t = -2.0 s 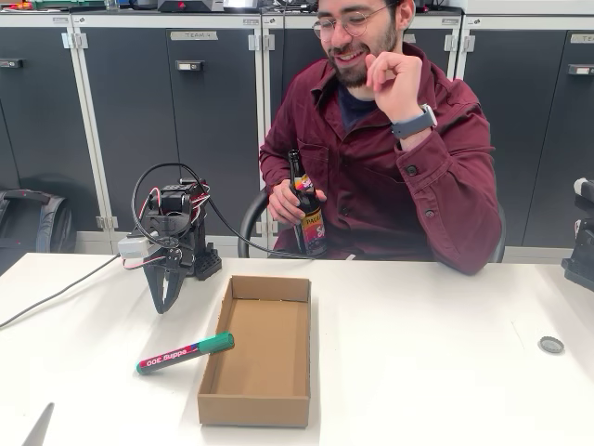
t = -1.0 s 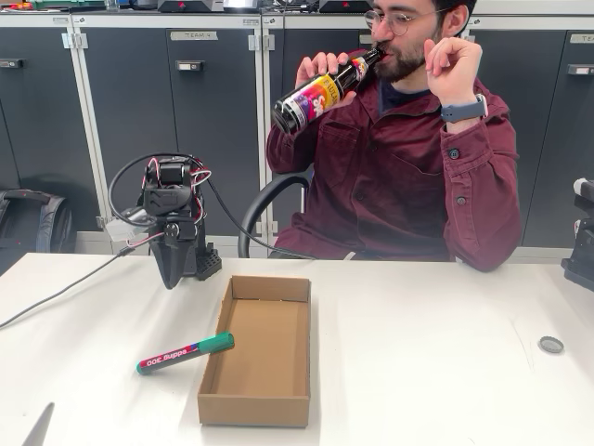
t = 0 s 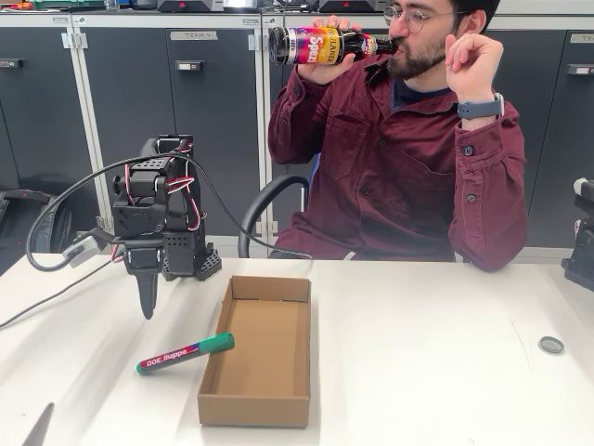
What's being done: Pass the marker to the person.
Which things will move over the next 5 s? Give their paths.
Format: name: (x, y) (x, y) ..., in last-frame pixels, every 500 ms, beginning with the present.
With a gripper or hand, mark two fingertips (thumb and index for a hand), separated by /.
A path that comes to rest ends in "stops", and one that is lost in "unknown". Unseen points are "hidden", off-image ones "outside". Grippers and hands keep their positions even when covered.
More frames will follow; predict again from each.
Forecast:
glass soda bottle: (329, 46) (328, 86) (323, 131) (315, 178) (312, 199) stops
hand on the left: (352, 56)/(355, 29) (354, 88)/(346, 66) (348, 128)/(332, 115) (337, 174)/(316, 172) (333, 193)/(309, 192) stops
hand on the right: (450, 36)/(448, 63) (436, 40)/(436, 67) (419, 46)/(416, 68) (399, 56)/(391, 67) (390, 59)/(382, 70) (387, 59)/(383, 78) (386, 56)/(382, 69) (389, 55)/(384, 68) (389, 55)/(381, 65) (389, 57)/(378, 64) (422, 90)/(406, 104)
gripper: (150, 314)/(147, 322) (139, 331)/(133, 340) (141, 340)/(138, 350) (168, 315)/(171, 329) (171, 321)/(176, 333) (189, 308)/(191, 326) (188, 303)/(186, 323) (155, 310)/(145, 327) (153, 329)/(144, 348) (151, 341)/(142, 361) (151, 349)/(142, 370)

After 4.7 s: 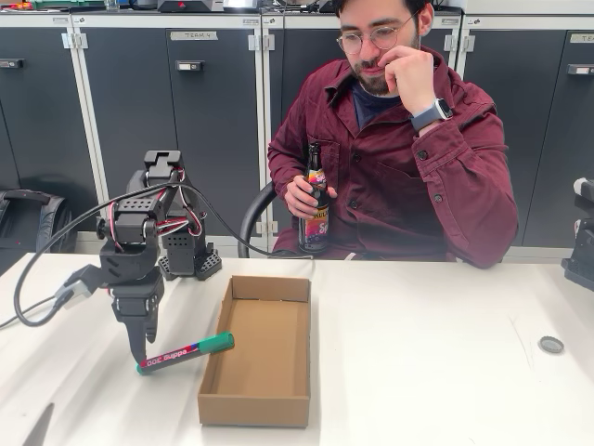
green-capped marker: (186, 353) (186, 353) (186, 353) (186, 353) (186, 353) (186, 352) (184, 339) (185, 303) (201, 254) (227, 250) (253, 246)
hand on the right: (389, 58)/(379, 65) (444, 112)/(425, 131) (481, 169)/(451, 198) (454, 222)/(412, 260) (464, 216)/(421, 256) (465, 213)/(421, 252) (469, 214)/(425, 250) (465, 213)/(421, 247) (455, 213)/(407, 246) (403, 219)/(356, 256) (351, 226)/(304, 267)
gripper: (150, 344)/(141, 363) (151, 352)/(142, 373) (151, 357)/(143, 377) (150, 359)/(143, 378) (150, 361)/(145, 373) (150, 365)/(146, 376) (149, 362)/(147, 368) (123, 332)/(123, 334) (163, 282)/(169, 279) (201, 227)/(209, 220) (211, 253)/(219, 247)

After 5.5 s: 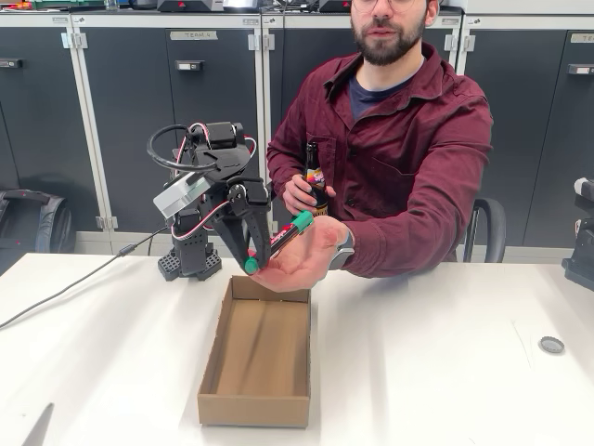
green-capped marker: (279, 242) (264, 260) (272, 269) (311, 270) (369, 212) (379, 161) (376, 127) (366, 91) (363, 73) (371, 83) (378, 92)
hand on the right: (299, 232)/(252, 277) (325, 238)/(251, 282) (286, 256)/(262, 282) (318, 264)/(300, 270) (368, 211)/(350, 202) (370, 140)/(351, 140) (358, 98)/(336, 91) (359, 84)/(342, 79) (363, 80)/(346, 77) (371, 91)/(349, 89) (376, 99)/(352, 98)
gripper: (255, 273)/(262, 270) (233, 295)/(240, 292) (233, 308)/(254, 300) (227, 300)/(248, 292) (173, 273)/(188, 269) (133, 284)/(140, 285) (134, 285)/(141, 286) (152, 281)/(162, 282) (161, 285)/(172, 286) (157, 281)/(168, 282) (157, 282)/(168, 282)

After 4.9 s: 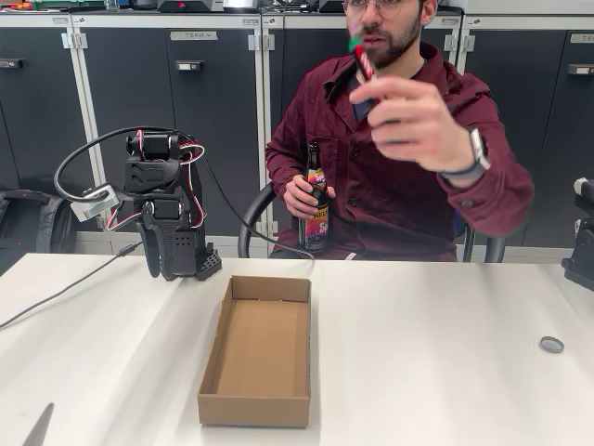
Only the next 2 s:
hand on the right: (377, 100)/(351, 98) (374, 94)/(355, 97) (372, 89)/(360, 96) (369, 83)/(365, 95) (375, 76)/(369, 89)

